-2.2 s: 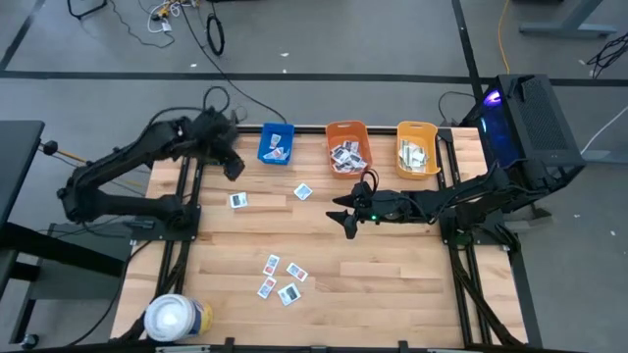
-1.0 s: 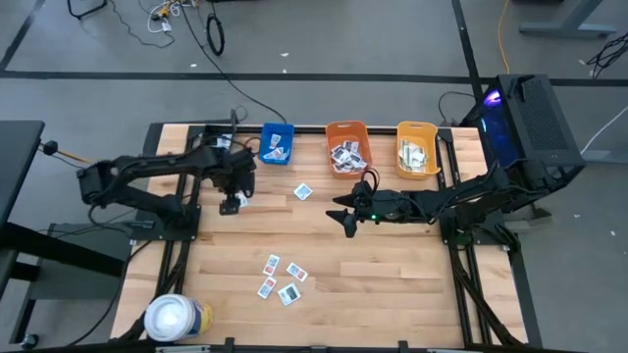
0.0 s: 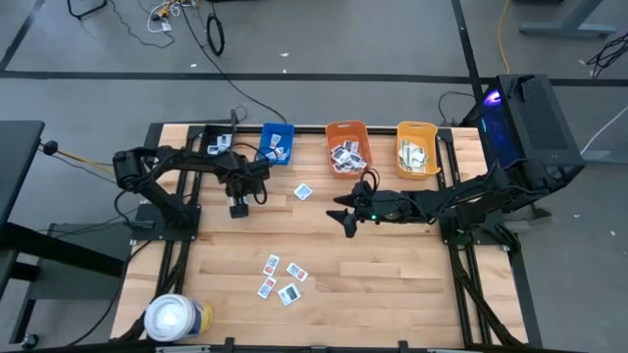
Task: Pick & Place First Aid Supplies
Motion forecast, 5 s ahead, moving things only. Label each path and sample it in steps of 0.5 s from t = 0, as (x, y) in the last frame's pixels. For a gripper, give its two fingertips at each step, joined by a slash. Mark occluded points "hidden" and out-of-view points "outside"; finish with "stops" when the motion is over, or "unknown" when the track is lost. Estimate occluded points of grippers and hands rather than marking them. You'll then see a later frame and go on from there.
white packet with dark label: (238, 200) (238, 200) hidden hidden hidden (293, 163) (298, 172) (303, 180) (308, 189) stops
robot's left gripper: (239, 189)/(241, 210) (239, 192)/(242, 207) (239, 195)/(241, 206) (245, 190)/(247, 201) (267, 167)/(270, 177) (292, 161)/(294, 171) (306, 179)/(305, 191) (312, 183)/(311, 196) stops
robot's right gripper: (326, 212)/(333, 201) (326, 211)/(334, 199) (326, 211)/(333, 200) (326, 211)/(333, 200) (326, 211)/(333, 200) (325, 206)/(332, 199) (323, 189)/(328, 190) (323, 185)/(329, 188) (325, 181)/(331, 183) stops

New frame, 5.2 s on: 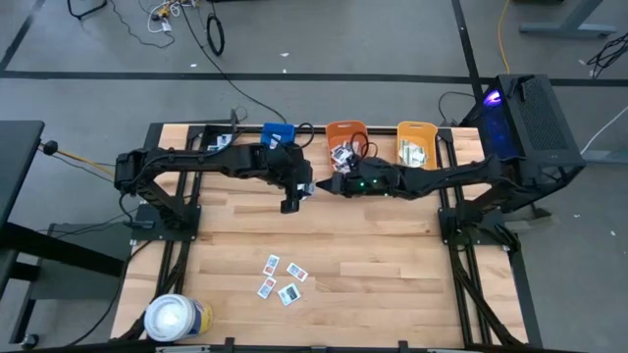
white packet with dark label: (306, 189) (304, 190) (303, 190) (303, 191) (304, 192) (306, 191) (309, 178) (319, 165) (334, 153) (347, 144) (348, 147)
robot's left gripper: (311, 182)/(310, 195) (309, 183)/(309, 195) (308, 183)/(307, 196) (308, 183)/(307, 196) (299, 186)/(300, 201) (294, 168)/(296, 190) (279, 163)/(282, 182) (276, 166)/(280, 183) (282, 160)/(286, 177) (282, 158)/(288, 173) (279, 152)/(287, 166)
robot's right gripper: (317, 184)/(326, 186) (308, 188)/(315, 191) (309, 187)/(312, 189) (310, 189)/(311, 190) (310, 191)/(310, 191) (311, 193)/(311, 193) (314, 184)/(314, 184) (323, 158)/(323, 158) (345, 141)/(345, 141) (352, 145)/(352, 145) (354, 145)/(355, 144)

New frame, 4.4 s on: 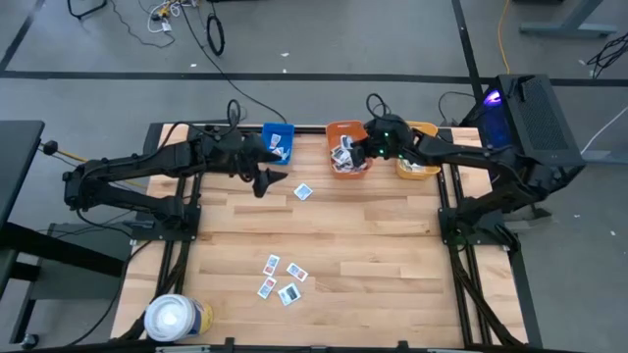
robot's left gripper: (282, 159)/(288, 175) (279, 152)/(287, 166) (279, 152)/(287, 166) (284, 160)/(289, 177) (297, 179)/(297, 197) (304, 185)/(302, 202) (300, 180)/(307, 194) (298, 177)/(308, 188) (300, 177)/(311, 188) (298, 187)/(310, 197) (301, 186)/(314, 199)
robot's right gripper: (350, 144)/(350, 144) (354, 145)/(354, 145) (347, 149)/(356, 144) (330, 177)/(335, 166) (335, 197)/(338, 186) (359, 187)/(363, 176) stops

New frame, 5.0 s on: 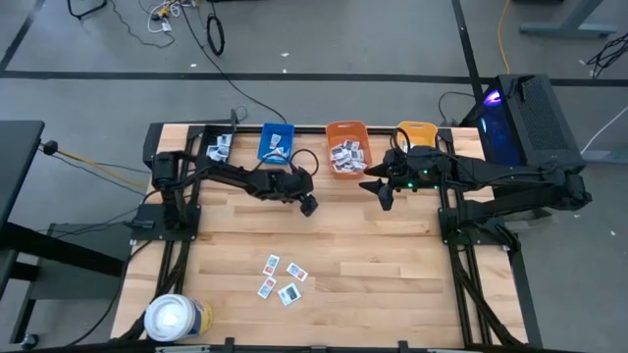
white packet with blue print: hidden hidden hidden hidden hidden (306, 192) (313, 193) hidden hidden hidden (229, 126)
robot's left gripper: (301, 186)/(314, 199) (298, 182)/(312, 195) (298, 184)/(312, 198) (300, 188)/(309, 198) (303, 190)/(309, 196) (305, 193)/(310, 200) (310, 196)/(315, 202) (315, 181)/(320, 189) (294, 171)/(299, 179) (269, 145)/(276, 153) (240, 128)/(248, 134)

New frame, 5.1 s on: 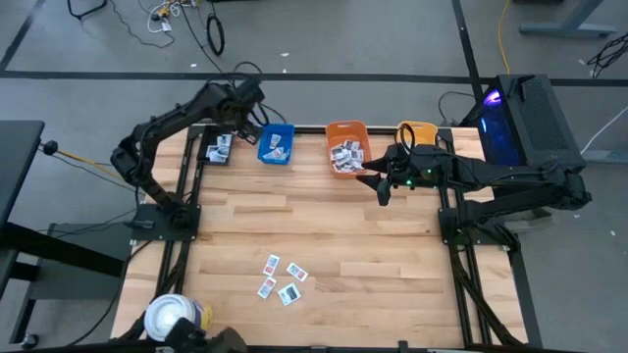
white packet with blue print: (229, 126) (219, 130) (214, 128) (210, 126) (209, 126) (220, 138) (223, 141) (223, 141) hidden (223, 141) (223, 141)
robot's left gripper: (235, 125)/(244, 131) (220, 127)/(229, 132) (212, 123)/(222, 128) (205, 121)/(215, 126) (205, 121)/(215, 125) (201, 120)/(216, 125) (207, 120)/(221, 126) (233, 133)/(244, 141) (269, 174)/(272, 190) (270, 229)/(268, 245) (269, 259)/(261, 274)

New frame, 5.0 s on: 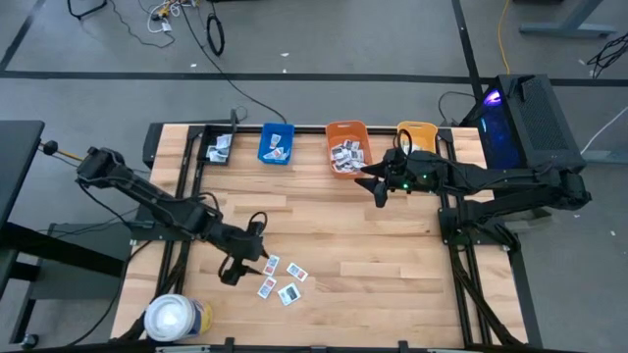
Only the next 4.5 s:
robot's left gripper: (269, 259)/(261, 274) (272, 260)/(261, 281) (274, 256)/(265, 277) (275, 255)/(267, 276) (273, 260)/(267, 274) (272, 263)/(268, 273) (273, 267)/(270, 274) stops

